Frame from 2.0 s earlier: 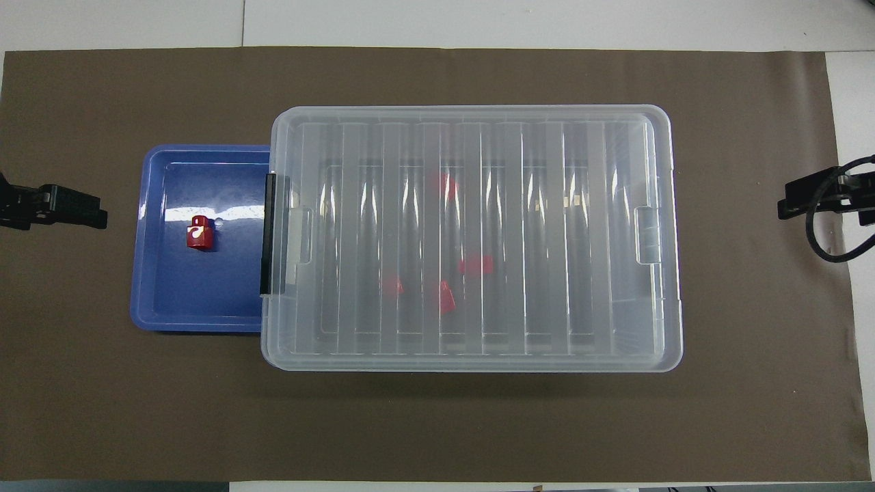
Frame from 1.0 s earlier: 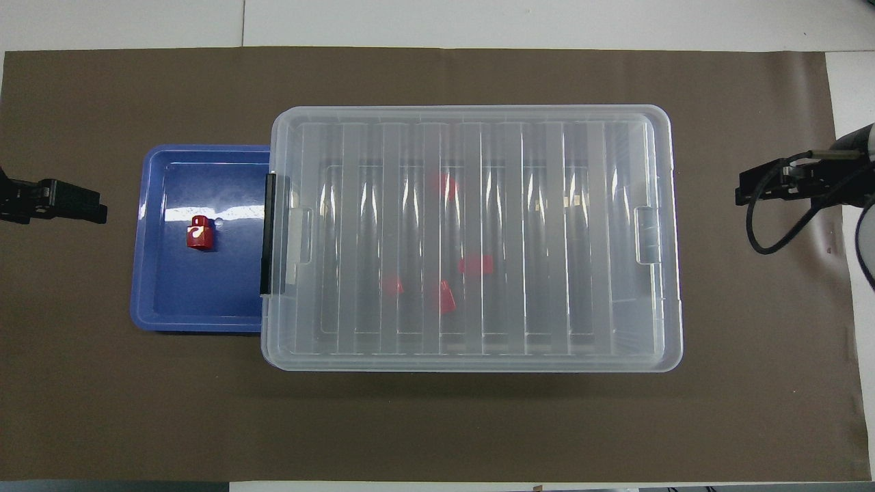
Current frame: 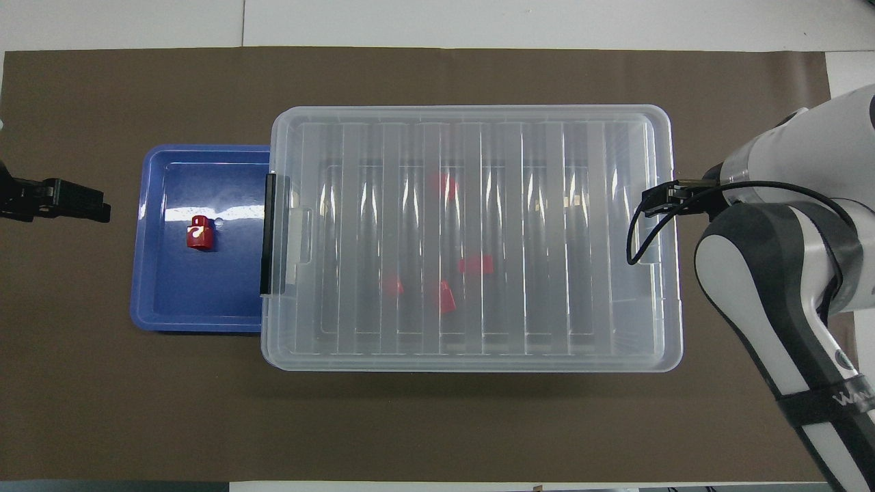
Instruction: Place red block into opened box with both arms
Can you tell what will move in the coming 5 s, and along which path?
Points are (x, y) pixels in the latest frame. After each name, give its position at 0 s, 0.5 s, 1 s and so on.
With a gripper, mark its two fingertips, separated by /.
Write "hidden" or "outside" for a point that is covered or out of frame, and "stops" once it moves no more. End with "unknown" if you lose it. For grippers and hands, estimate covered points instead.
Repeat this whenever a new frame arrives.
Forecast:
clear ribbed plastic lid: (474, 236) (479, 236) (506, 237) (550, 237) (591, 239) (609, 239) stops
red block: (200, 234) (200, 234) (200, 234) (200, 234) (200, 234) (200, 234) (199, 234) (196, 232) (179, 228) (185, 220) (226, 218)
robot's left gripper: (97, 211)/(24, 211) (116, 202)/(48, 201) (128, 206)/(63, 205) (179, 213)/(123, 211) (205, 223)/(154, 222) (213, 236)/(164, 236) (216, 236)/(170, 235) (205, 232)/(188, 232) (187, 229)/(168, 229) (181, 223)/(159, 224) (258, 220)/(234, 222)
robot's right gripper: (711, 213)/(652, 208) (721, 218)/(663, 214) (760, 215)/(703, 215) (802, 214)/(745, 219) (837, 216)/(781, 225) (852, 219)/(796, 229) (853, 211)/(796, 222) (869, 200)/(800, 207) (832, 217)/(760, 220) (860, 221)/(786, 220) (856, 217)/(782, 217)

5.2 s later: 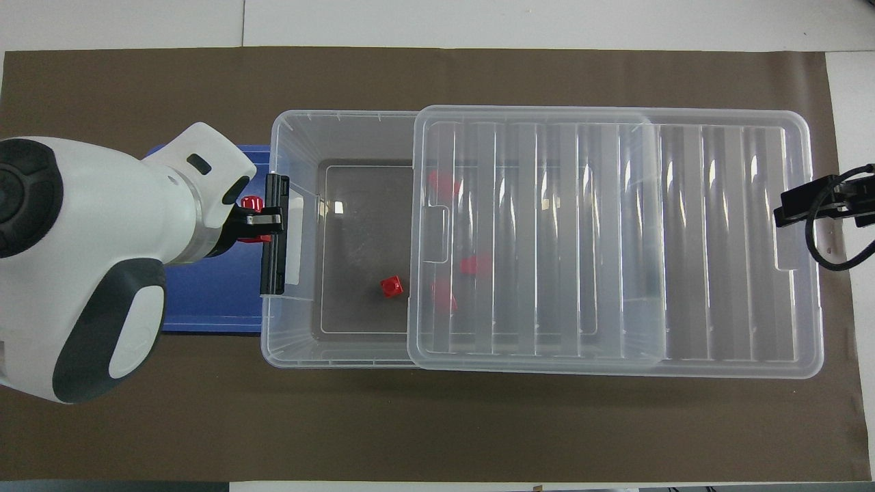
red block: (253, 220) (343, 231) (359, 222) (359, 219) (356, 217) stops
robot's left gripper: (297, 229)/(273, 231) (353, 231)/(332, 233) (363, 217)/(343, 218) (368, 222)/(350, 222) (363, 214)/(342, 215) (381, 205)/(332, 208) (373, 203)/(320, 207) (353, 212)/(294, 217) (287, 204)/(224, 211) (216, 200)/(150, 206) (138, 198)/(66, 198)
robot's right gripper: (856, 217)/(782, 217) (857, 217)/(783, 217) (857, 217)/(783, 217) (857, 217)/(783, 217) (857, 217)/(783, 217) (857, 217)/(783, 217) (860, 218)/(786, 217) (853, 216)/(816, 218) (871, 221)/(871, 221) (825, 229)/(825, 229) (814, 229)/(813, 229)

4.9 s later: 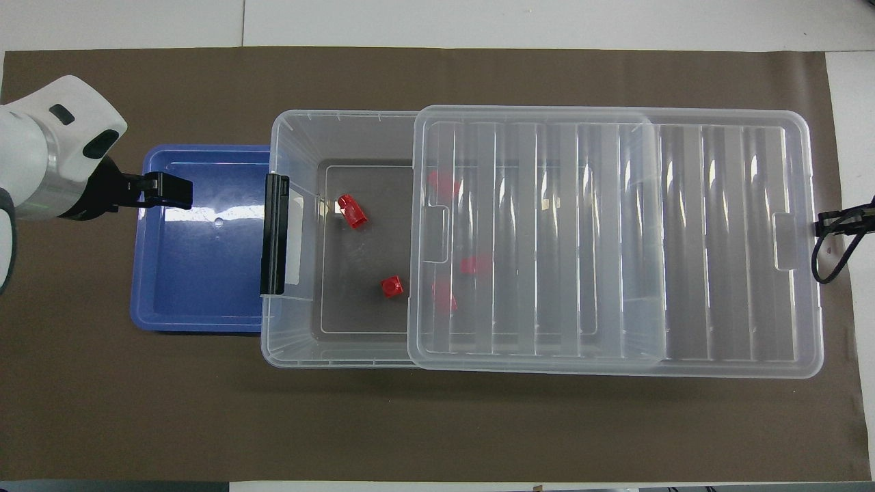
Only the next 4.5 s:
clear ribbed plastic lid: (614, 239) (591, 238) (533, 236) (496, 236) (484, 236) stops
robot's left gripper: (160, 197)/(90, 199) (109, 200)/(35, 200) (110, 206)/(35, 206) (110, 213)/(36, 213) (116, 215)/(43, 215) (112, 218)/(38, 219) (108, 218)/(32, 218) stops
robot's right gripper: (816, 229)/(815, 229) (788, 224)/(788, 224) (731, 218)/(730, 218) (699, 218)/(699, 218) (685, 220)/(684, 219) (682, 220)/(681, 220) (710, 215)/(710, 215) (804, 219)/(802, 219) (840, 218)/(796, 214) (859, 216)/(785, 210)

